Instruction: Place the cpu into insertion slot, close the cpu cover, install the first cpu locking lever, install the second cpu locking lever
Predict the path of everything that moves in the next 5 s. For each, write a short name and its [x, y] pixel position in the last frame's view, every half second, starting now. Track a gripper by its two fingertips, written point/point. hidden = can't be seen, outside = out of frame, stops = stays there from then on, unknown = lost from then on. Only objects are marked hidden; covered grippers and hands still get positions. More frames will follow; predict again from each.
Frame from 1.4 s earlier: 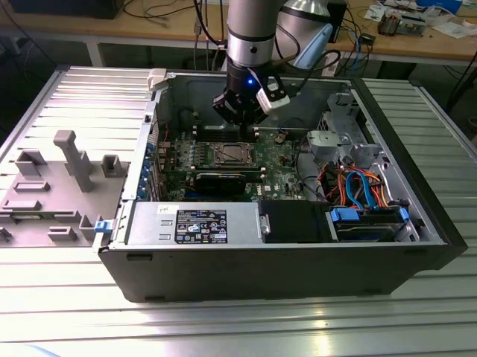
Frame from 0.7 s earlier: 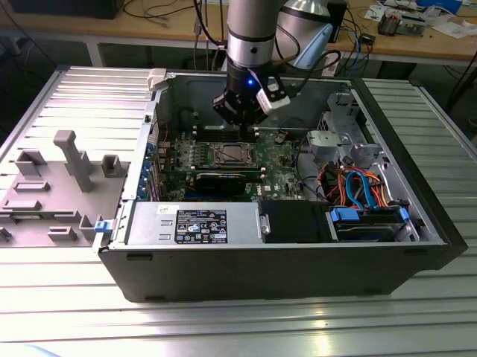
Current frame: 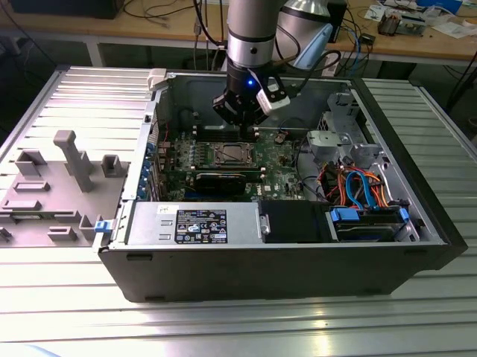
gripper: [243, 137]/[242, 137] [243, 137]/[242, 137] [243, 137]/[242, 137] [243, 136]/[242, 136] [243, 136]/[242, 136] [243, 137]/[243, 137] [243, 140]/[243, 140] [243, 142]/[243, 143] [244, 146]/[243, 146] [240, 148]/[240, 148] [238, 151]/[238, 151]

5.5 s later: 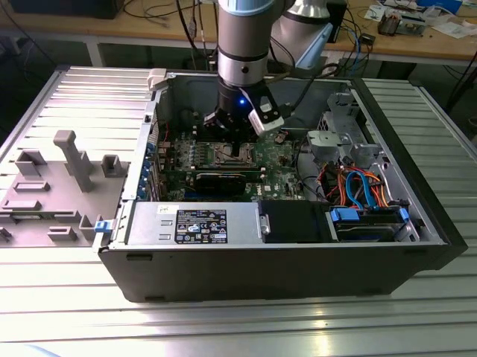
gripper: [235, 154]/[235, 154] [228, 156]/[228, 156] [227, 159]/[226, 159] [224, 160]/[224, 160] [223, 160]/[222, 160] stops

